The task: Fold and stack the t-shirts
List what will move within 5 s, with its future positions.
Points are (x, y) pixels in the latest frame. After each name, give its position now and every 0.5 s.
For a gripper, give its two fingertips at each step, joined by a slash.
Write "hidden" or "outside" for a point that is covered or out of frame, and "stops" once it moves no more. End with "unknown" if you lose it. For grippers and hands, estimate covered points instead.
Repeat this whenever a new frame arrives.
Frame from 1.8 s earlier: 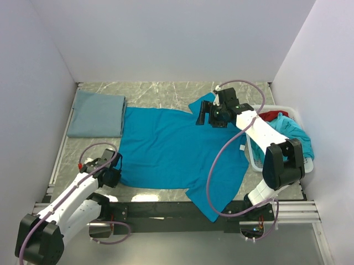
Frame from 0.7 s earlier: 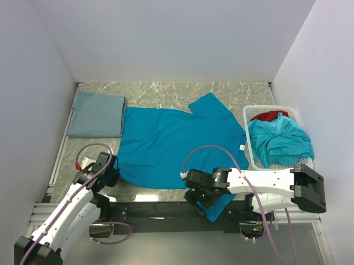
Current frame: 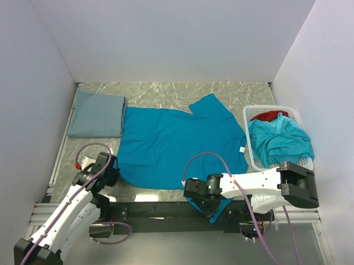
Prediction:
teal blue t-shirt: (185, 151) (184, 149) (183, 145) (182, 141) (181, 137) (180, 136) (180, 136) (180, 136) (180, 136) (181, 137) (181, 147)
robot's left gripper: (119, 175)/(119, 175) (119, 174)/(119, 174) (121, 167)/(121, 167) (120, 157)/(120, 157) (119, 151)/(119, 151) (119, 145)/(119, 145) (114, 147)/(123, 132) (116, 146)/(126, 130) (122, 142)/(132, 127) (139, 149)/(149, 136) (134, 163)/(145, 150)
robot's right gripper: (210, 215)/(210, 215) (210, 192)/(210, 192) (213, 159)/(213, 159) (215, 141)/(215, 141) (217, 130)/(217, 130) (217, 126)/(217, 126) (215, 125)/(215, 125) (213, 123)/(218, 122) (209, 125)/(224, 124) (207, 147)/(222, 148) (211, 162)/(227, 165)

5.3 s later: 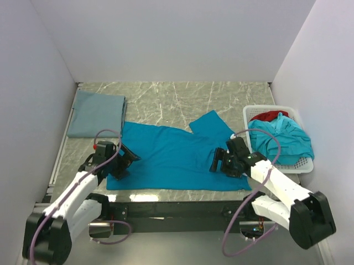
robot's left gripper: (129, 172)/(140, 158) (119, 125)/(132, 112) (127, 125)/(140, 116) (129, 127)/(138, 120) (128, 127)/(133, 124) (131, 126)/(131, 126) (132, 126)/(132, 126) (134, 126)/(134, 126) stops
robot's right gripper: (210, 170)/(226, 174) (209, 134)/(225, 136) (208, 136)/(225, 139) (208, 138)/(224, 140) (207, 139)/(224, 141) (207, 138)/(224, 140) (200, 110)/(217, 112) (199, 103)/(214, 105) (204, 113)/(216, 114) (211, 114)/(211, 114) (217, 112)/(217, 112)

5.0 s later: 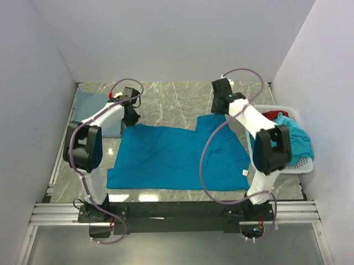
teal blue t-shirt: (181, 157) (181, 158) (180, 162) (179, 166) (178, 168) stops
robot's left gripper: (134, 124)/(134, 124) (131, 132)/(131, 132) (128, 140)/(128, 140) (125, 147)/(125, 147) (122, 148)/(122, 148) (107, 167)/(117, 153) (124, 150)/(136, 136) (133, 154)/(146, 142) (130, 153)/(142, 141) (128, 151)/(141, 139) (141, 144)/(154, 133)
robot's right gripper: (217, 112)/(217, 112) (222, 124)/(222, 124) (225, 133)/(225, 133) (227, 144)/(227, 144) (227, 154)/(227, 154) (215, 171)/(228, 173) (206, 160)/(221, 161) (198, 160)/(212, 160) (185, 175)/(197, 170) (193, 166)/(208, 163) (210, 166)/(226, 172)

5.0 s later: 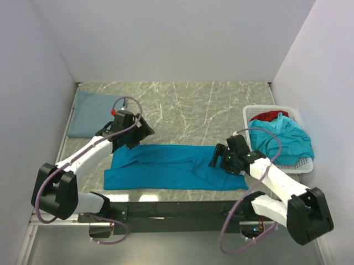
teal blue t-shirt: (176, 167) (173, 160) (172, 144) (176, 148) (178, 155) (179, 157) (178, 155) (186, 144) (190, 139) stops
robot's left gripper: (140, 143)/(153, 132) (147, 156)/(160, 147) (155, 145)/(168, 136) (166, 160)/(179, 151) (172, 169)/(188, 162) (130, 141)/(144, 130) (128, 144)/(142, 134) (139, 151)/(153, 143) (154, 166)/(167, 160) (167, 182)/(178, 180) (175, 184)/(175, 184)
robot's right gripper: (210, 165)/(225, 171) (202, 141)/(217, 147) (188, 109)/(201, 113) (182, 106)/(194, 110) (177, 106)/(190, 108) (174, 133)/(190, 133) (177, 148)/(193, 148) (184, 131)/(200, 132) (188, 132)/(204, 132) (207, 150)/(224, 154) (211, 161)/(227, 165)

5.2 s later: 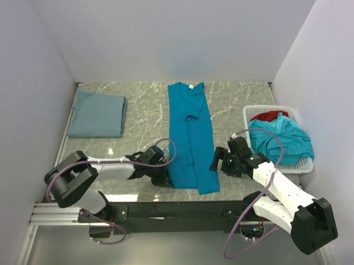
teal blue t-shirt: (191, 139) (189, 142) (188, 142) (188, 138) (188, 125) (188, 121) stops
robot's left gripper: (173, 186)/(173, 186) (168, 191)/(168, 191) (168, 191)/(168, 191) (172, 181)/(172, 181) (176, 146)/(176, 146) (173, 128)/(173, 128) (172, 124)/(172, 124) (170, 126)/(172, 125) (161, 119)/(176, 112) (147, 128)/(160, 121) (155, 153)/(168, 146)
robot's right gripper: (210, 169)/(226, 174) (205, 191)/(219, 193) (212, 195)/(212, 195) (207, 179)/(207, 179) (209, 147)/(209, 147) (209, 130)/(209, 130) (206, 123)/(206, 123) (205, 123)/(205, 123) (199, 118)/(212, 122) (207, 134)/(220, 138) (207, 145)/(220, 149)

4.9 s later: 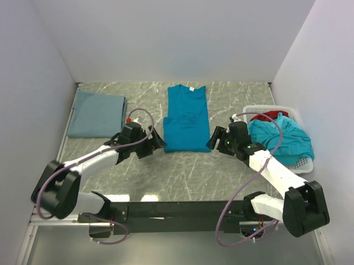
teal blue t-shirt: (187, 119) (187, 119) (187, 119) (187, 128) (186, 144) (188, 144) (190, 139) (191, 135) (190, 133) (189, 130) (189, 129)
robot's left gripper: (153, 152)/(166, 145) (165, 148)/(169, 146) (167, 148)/(167, 148) (164, 154)/(164, 154) (158, 173)/(158, 173) (169, 153)/(169, 153) (170, 128)/(170, 128) (171, 118)/(171, 118) (167, 113)/(167, 113) (168, 107)/(168, 107) (161, 105)/(170, 100)
robot's right gripper: (207, 145)/(220, 148) (206, 148)/(216, 151) (206, 147)/(213, 149) (207, 157)/(207, 157) (204, 179)/(204, 179) (209, 158)/(209, 158) (213, 135)/(213, 135) (212, 122)/(212, 122) (213, 120)/(213, 120) (211, 112)/(211, 112) (204, 101)/(213, 108)

